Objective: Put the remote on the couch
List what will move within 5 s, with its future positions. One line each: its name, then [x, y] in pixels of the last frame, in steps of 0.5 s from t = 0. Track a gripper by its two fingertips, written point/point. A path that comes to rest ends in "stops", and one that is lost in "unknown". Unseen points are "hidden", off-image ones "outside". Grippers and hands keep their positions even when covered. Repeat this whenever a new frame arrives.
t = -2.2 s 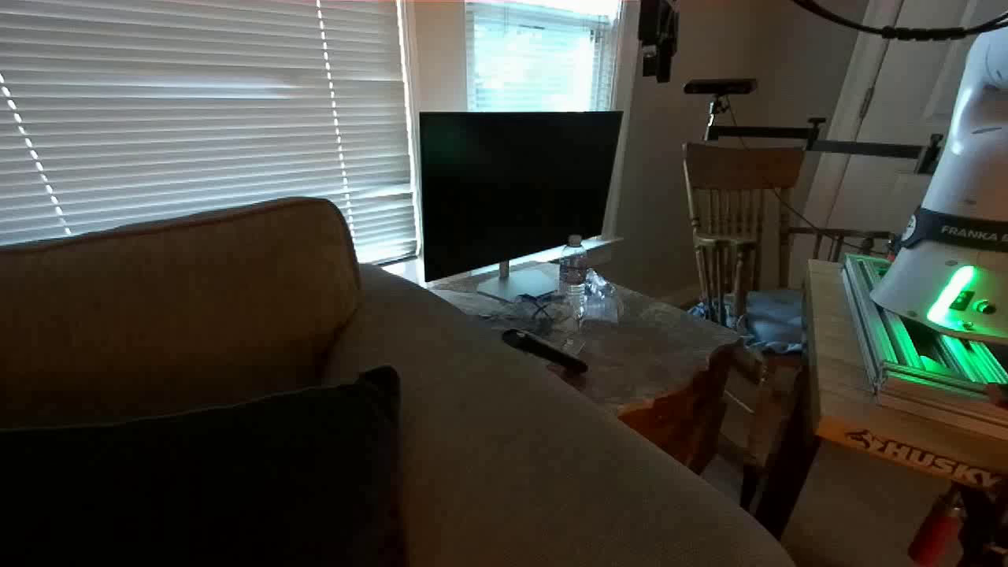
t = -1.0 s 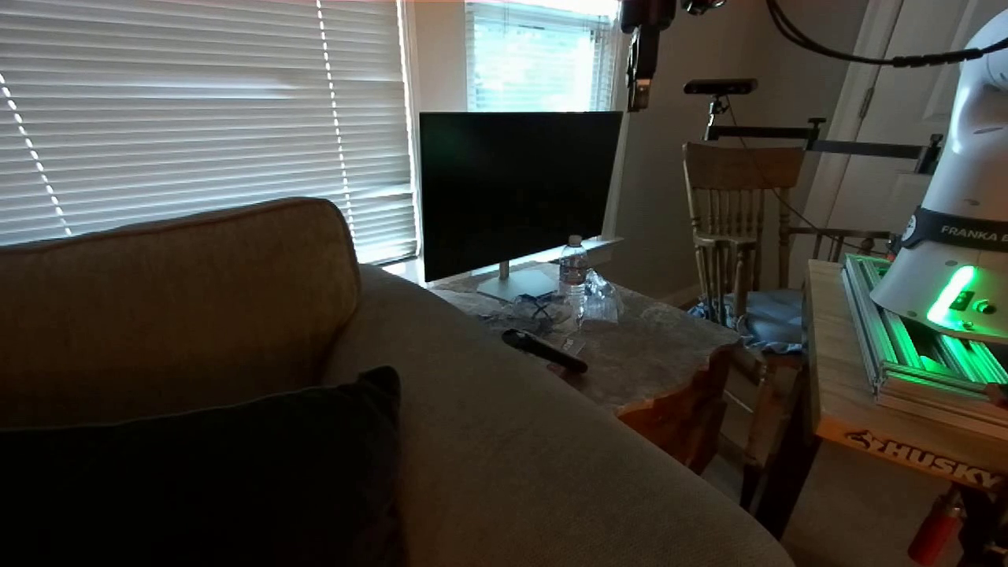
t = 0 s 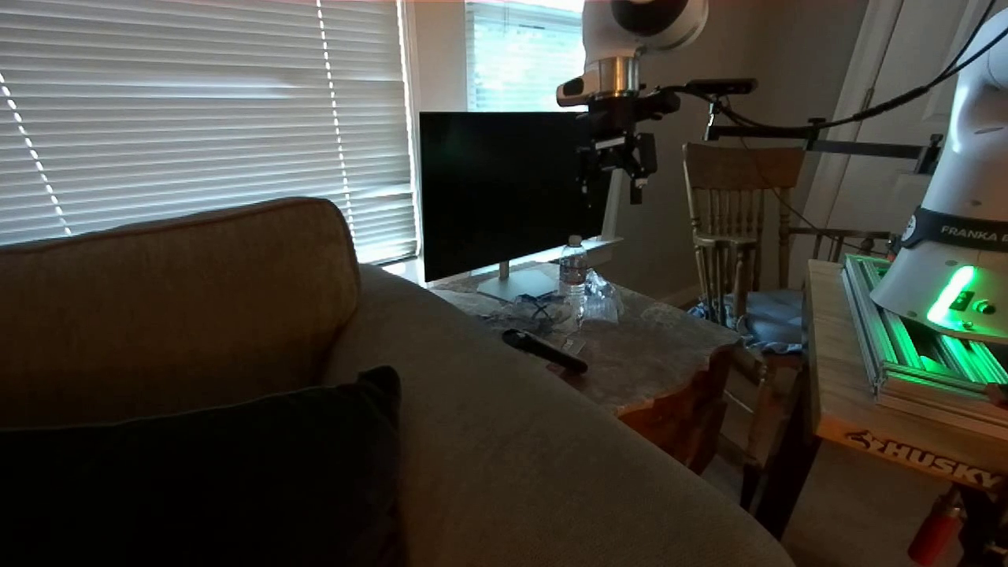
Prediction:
gripper: [595, 207]/[635, 205] [576, 234]/[618, 228] [575, 233]/[617, 228] [572, 234]/[614, 230] [556, 254]/[594, 256] [556, 283]/[590, 288] [555, 286]/[589, 291] [545, 304]/[580, 314] [546, 322]/[584, 333] [542, 325]/[581, 337] [540, 330]/[578, 343]

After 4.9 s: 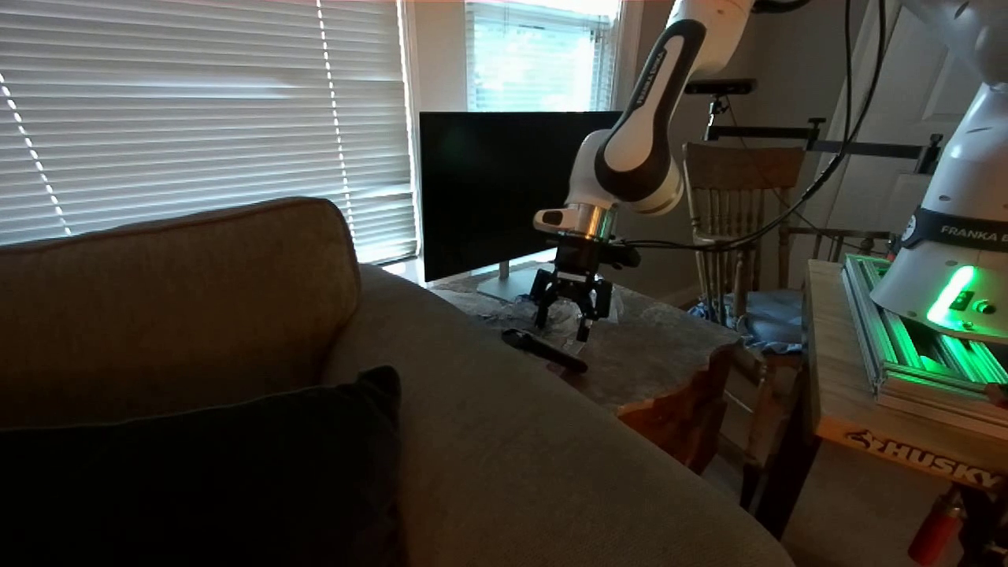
black remote control: [543, 350] [543, 350] [543, 350] [543, 350] [543, 350] [543, 350] [543, 350] [543, 350] [541, 333] [538, 314] [536, 303]
gripper: [542, 329]/[581, 341] [540, 335]/[578, 349] [535, 335]/[572, 351] [535, 339]/[572, 355] [535, 342]/[573, 359] [534, 341]/[571, 359] [537, 347]/[559, 359] [538, 348]/[559, 359] [540, 344]/[562, 353] [539, 317]/[560, 322] [527, 302]/[544, 304]

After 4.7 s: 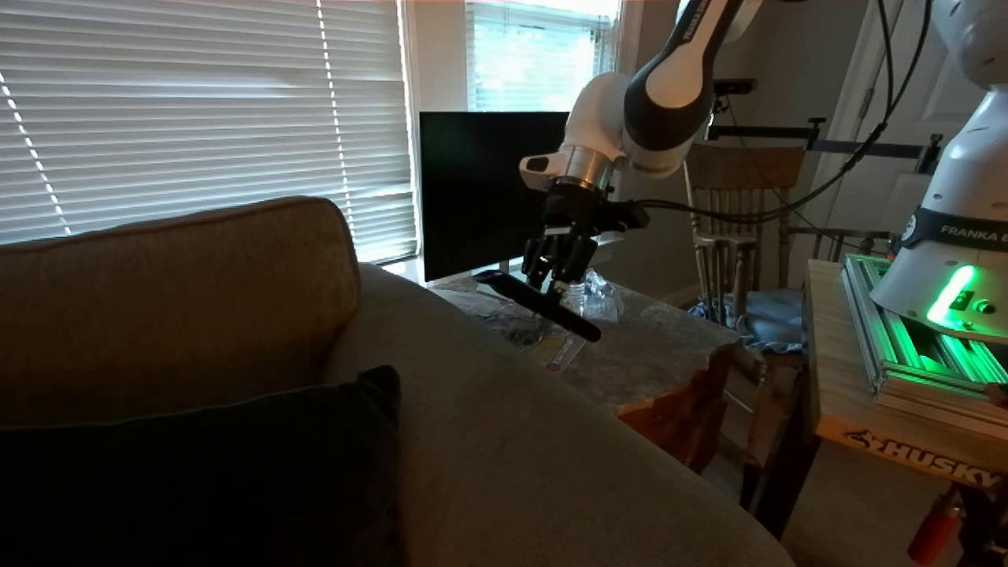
black remote control: [537, 306] [534, 302] [528, 299] [524, 297] [528, 297] [537, 298] [546, 305] [551, 321] [547, 347] [543, 366] [541, 382]
gripper: [531, 306]/[550, 310] [526, 302]/[544, 303] [527, 302]/[546, 303] [517, 296]/[524, 297] [527, 290]/[522, 294] [541, 295]/[530, 301] [543, 296]/[531, 301] [555, 313]/[537, 318] [546, 333]/[521, 336] [544, 358]/[514, 363] [542, 374]/[511, 381]

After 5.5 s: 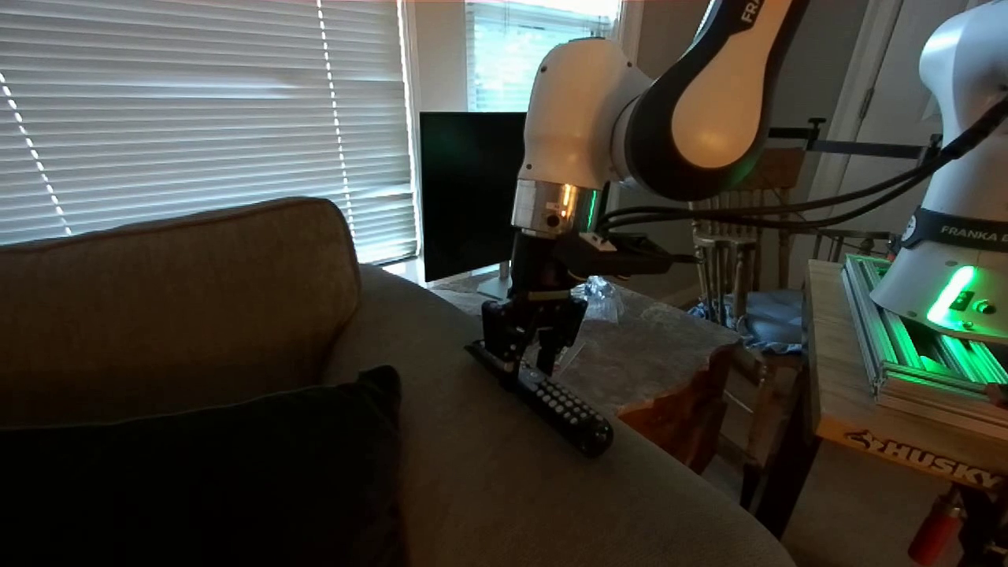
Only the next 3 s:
gripper: [541, 379]/[510, 387] [541, 383]/[511, 392] [546, 378]/[502, 391] [550, 361]/[498, 378] [567, 304]/[538, 329] [589, 244]/[574, 259] [617, 225]/[624, 232]

